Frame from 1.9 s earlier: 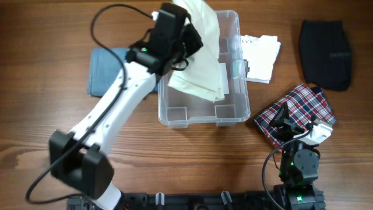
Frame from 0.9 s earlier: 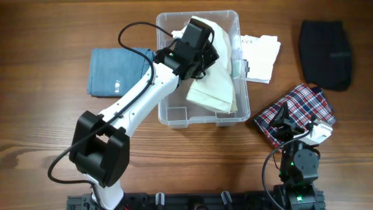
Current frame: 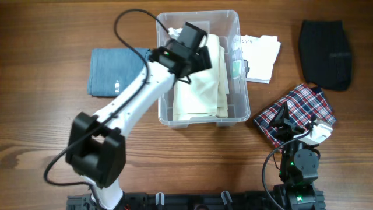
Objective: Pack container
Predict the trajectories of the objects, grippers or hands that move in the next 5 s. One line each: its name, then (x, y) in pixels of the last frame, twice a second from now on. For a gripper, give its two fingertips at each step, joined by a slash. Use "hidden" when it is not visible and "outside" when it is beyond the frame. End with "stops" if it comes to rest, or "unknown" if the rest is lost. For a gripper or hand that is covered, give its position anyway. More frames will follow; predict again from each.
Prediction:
folded blue jeans: (122, 72) (122, 72) (122, 72) (122, 72) (122, 72) (122, 72) (122, 72) (122, 72) (124, 62) (150, 37) (181, 25)
robot's left gripper: (181, 64)/(205, 57) (107, 49)/(135, 35) (73, 61)/(101, 51) (77, 60)/(105, 56) (87, 70)/(112, 66) (95, 70)/(113, 66) (103, 69)/(109, 68) (105, 68)/(106, 68) (91, 50)/(92, 50) (107, 17)/(109, 17) (167, 20)/(169, 20)

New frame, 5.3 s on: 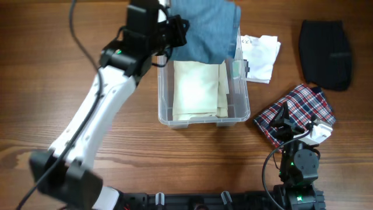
folded blue jeans: (203, 30) (200, 44) (196, 47) (196, 47) (195, 48) stops
robot's left gripper: (186, 24)/(187, 24) (186, 37)/(189, 36) (171, 39)/(196, 32) (161, 23)/(187, 16) (186, 29)/(187, 29) (185, 52)/(191, 51) (161, 18)/(188, 10) (64, 36)/(92, 17) (51, 39)/(78, 18) stops
robot's right gripper: (285, 103)/(312, 115) (285, 103)/(312, 115) (285, 103)/(312, 115) (285, 103)/(312, 115) (285, 103)/(312, 115) (285, 103)/(312, 115) (285, 103)/(312, 115) (285, 103)/(312, 115) (285, 103)/(312, 115) (279, 101)/(296, 112) (282, 103)/(302, 114)

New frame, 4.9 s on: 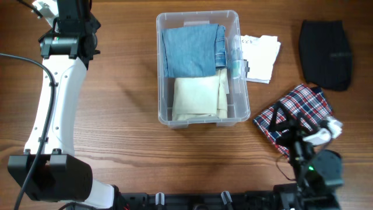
red plaid cloth: (294, 120) (294, 120) (294, 120) (294, 120) (294, 120) (294, 120) (294, 120) (294, 120) (294, 122) (316, 113) (323, 90)
robot's right gripper: (277, 103)/(297, 113) (275, 105)/(300, 120) (275, 104)/(304, 120) (300, 108)/(331, 126) (327, 107)/(350, 133) (321, 109)/(339, 134) (310, 115)/(326, 139) (308, 118)/(319, 136) (313, 124)/(314, 128) (325, 111)/(325, 112) (340, 85)/(341, 86)

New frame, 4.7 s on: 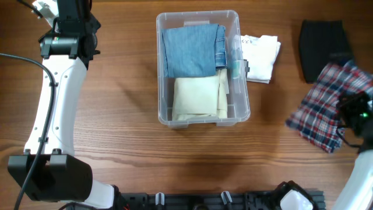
red plaid cloth: (330, 106) (318, 79) (269, 67) (217, 56) (214, 66) (212, 76) (211, 82) stops
robot's right gripper: (345, 96)/(346, 97) (336, 77)/(336, 78) (324, 66)/(325, 66) (225, 51)/(226, 51) (209, 65)/(210, 65) (214, 72)/(215, 73) (218, 75)/(222, 76) (214, 75)/(234, 71) (217, 54)/(233, 49) (213, 58)/(221, 57) (204, 61)/(211, 61)

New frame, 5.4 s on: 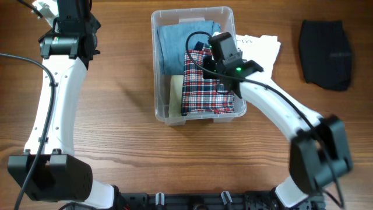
red plaid cloth: (208, 80) (208, 80) (208, 80) (208, 80) (208, 80) (206, 79) (206, 79) (206, 81) (205, 85) stops
robot's right gripper: (207, 62)/(215, 62) (212, 72)/(221, 72) (211, 82)/(221, 82) (213, 48)/(214, 48) (196, 66)/(199, 66) (197, 65)/(201, 64) (224, 94)/(224, 94) (226, 110)/(226, 110) (223, 118)/(223, 118) (213, 106)/(213, 106) (286, 55)/(286, 55)

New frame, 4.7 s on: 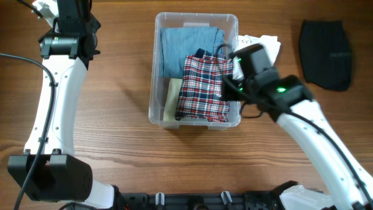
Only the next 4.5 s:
black folded cloth: (325, 55) (325, 55) (325, 55) (325, 55) (325, 55) (328, 53) (336, 37) (300, 15) (209, 24) (193, 39)
robot's right gripper: (226, 83)/(226, 83) (324, 49)/(327, 51) (348, 50)/(369, 70) (339, 51)/(363, 65) (331, 57)/(356, 67) (335, 61)/(340, 64) (342, 53)/(343, 54) (310, 18)/(312, 19) (215, 28)/(217, 29) (204, 45)/(206, 46)

